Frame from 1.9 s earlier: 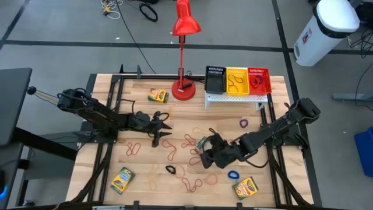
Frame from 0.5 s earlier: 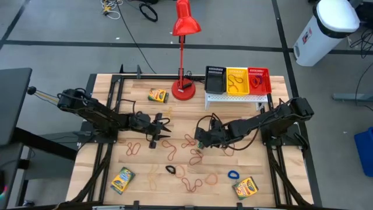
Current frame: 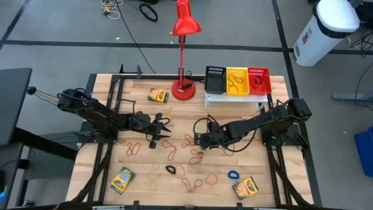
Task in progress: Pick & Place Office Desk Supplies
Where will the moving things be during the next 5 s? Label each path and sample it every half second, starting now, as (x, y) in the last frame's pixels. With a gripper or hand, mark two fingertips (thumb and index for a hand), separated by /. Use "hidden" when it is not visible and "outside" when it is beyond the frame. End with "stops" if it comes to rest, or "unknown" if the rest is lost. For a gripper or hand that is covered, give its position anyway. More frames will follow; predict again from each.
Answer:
yellow and green crayon box: (202, 142) (205, 142) hidden hidden (214, 86) (215, 75) (217, 69) stops
human hand: outside outside outside outside outside (251, 206)/(252, 199) (250, 206)/(251, 200) (246, 205)/(248, 199) (243, 204)/(246, 197) (243, 201)/(246, 194) (240, 199)/(247, 192)
robot's right gripper: (200, 143)/(206, 143) (202, 147)/(206, 144) (206, 150)/(212, 144) (204, 149)/(206, 146) (212, 114)/(212, 110) (223, 70)/(224, 66) (218, 69)/(219, 66) (218, 73)/(219, 69) (217, 74)/(218, 69) (218, 73)/(218, 68) (218, 73)/(219, 65)

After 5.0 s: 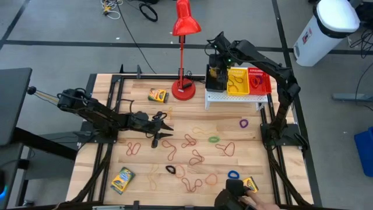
black hair tie: (171, 169) (171, 169) (171, 169) (171, 169) (171, 169) (171, 169) (171, 169) (172, 168) (173, 167) (173, 167) (188, 145)
robot's left gripper: (174, 130)/(173, 135) (174, 130)/(173, 135) (173, 131)/(173, 135) (173, 130)/(173, 135) (175, 127)/(175, 132) (174, 141)/(174, 142) (171, 159)/(169, 165) (172, 165)/(170, 171) (174, 159)/(173, 165) (174, 163)/(173, 165) (188, 139)/(188, 140)
robot's right gripper: (218, 73)/(219, 65) (218, 70)/(220, 60) (217, 67)/(219, 56) (215, 74)/(217, 69) (213, 101)/(213, 100) (215, 121)/(215, 121) (216, 131)/(216, 131) (213, 133)/(213, 132) stops

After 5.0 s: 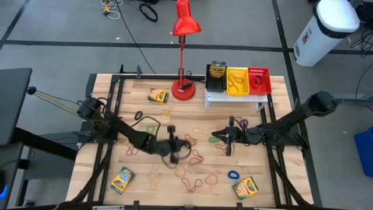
black hair tie: (188, 145) (191, 138) (194, 131) (193, 131) (192, 128) (192, 126) hidden hidden hidden (261, 87) (261, 88)
robot's left gripper: (188, 139)/(188, 140) (192, 125)/(192, 126) (192, 126)/(192, 127) (192, 127)/(192, 128) (191, 131)/(192, 139) (187, 131)/(188, 142) (183, 131)/(183, 134) (180, 127)/(179, 130) (179, 130)/(179, 133) (179, 125)/(179, 128) (177, 124)/(177, 125)
robot's right gripper: (212, 135)/(212, 133) (202, 139)/(204, 131) (194, 135)/(197, 128) (196, 132)/(196, 131) (196, 131)/(196, 130) (202, 126)/(202, 125) (241, 87)/(241, 87) (255, 77)/(255, 77) (262, 82)/(263, 82) (262, 83)/(269, 81) (250, 83)/(251, 83)

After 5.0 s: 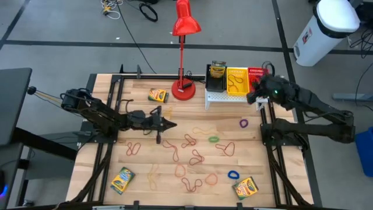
robot's left gripper: (177, 124)/(177, 125) (162, 119)/(162, 120) (161, 119)/(161, 119) (161, 119)/(161, 119) (161, 119)/(161, 119) (161, 119)/(161, 119) (161, 119)/(161, 119) (161, 119)/(161, 119) (162, 118)/(162, 119) (165, 129)/(165, 129) (175, 142)/(175, 145)
robot's right gripper: (250, 83)/(251, 83) (222, 108)/(222, 108) (215, 131)/(216, 130) (224, 148)/(227, 140) (224, 150)/(225, 146) (225, 128)/(225, 127) (238, 82)/(238, 82) (242, 73)/(242, 73) (238, 78)/(243, 74) (231, 88)/(231, 87) (215, 122)/(215, 121)

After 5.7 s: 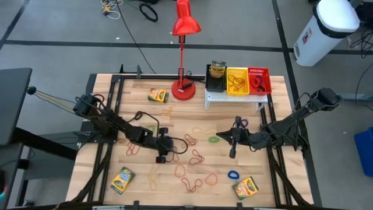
red rubber band: (171, 150) (171, 150) (171, 151) (171, 151) (171, 151) (171, 151) (173, 151) (183, 145) (190, 140) (192, 138) (193, 135)
robot's left gripper: (173, 144)/(172, 150) (175, 145)/(175, 145) (184, 135)/(184, 135) (183, 135)/(183, 135) (176, 142)/(175, 147) (175, 145)/(174, 149) (176, 147)/(176, 147) (186, 135)/(186, 135) (187, 136)/(187, 136) (187, 135)/(187, 137) (180, 133)/(180, 140)
robot's right gripper: (216, 134)/(216, 134) (217, 133)/(217, 133) (211, 135)/(212, 132) (199, 138)/(201, 131) (200, 141)/(201, 133) (199, 141)/(201, 133) (200, 141)/(201, 133) (196, 145)/(197, 137) (188, 145)/(190, 134) (185, 140)/(186, 138) (190, 134)/(190, 134)

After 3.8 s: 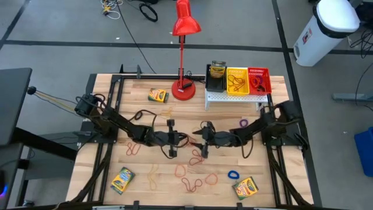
red rubber band: (190, 141) (191, 139) (192, 136) (204, 122) (229, 92) (236, 81) (236, 82) stops
robot's left gripper: (187, 136)/(187, 136) (188, 136)/(188, 136) (182, 132)/(183, 138) (177, 133)/(176, 137) (168, 126)/(168, 126) (161, 122)/(161, 122) (161, 122)/(161, 122) (161, 122)/(161, 122) (161, 124)/(161, 124) (172, 131)/(172, 132) (180, 136)/(180, 136)
robot's right gripper: (190, 143)/(192, 133) (185, 145)/(186, 137) (187, 138)/(187, 138) (201, 122)/(201, 121) (229, 86)/(229, 86) (236, 77)/(236, 77) (233, 78)/(237, 76) (234, 79)/(239, 76) (213, 108)/(213, 107) (213, 126)/(213, 126) (215, 132)/(215, 131)

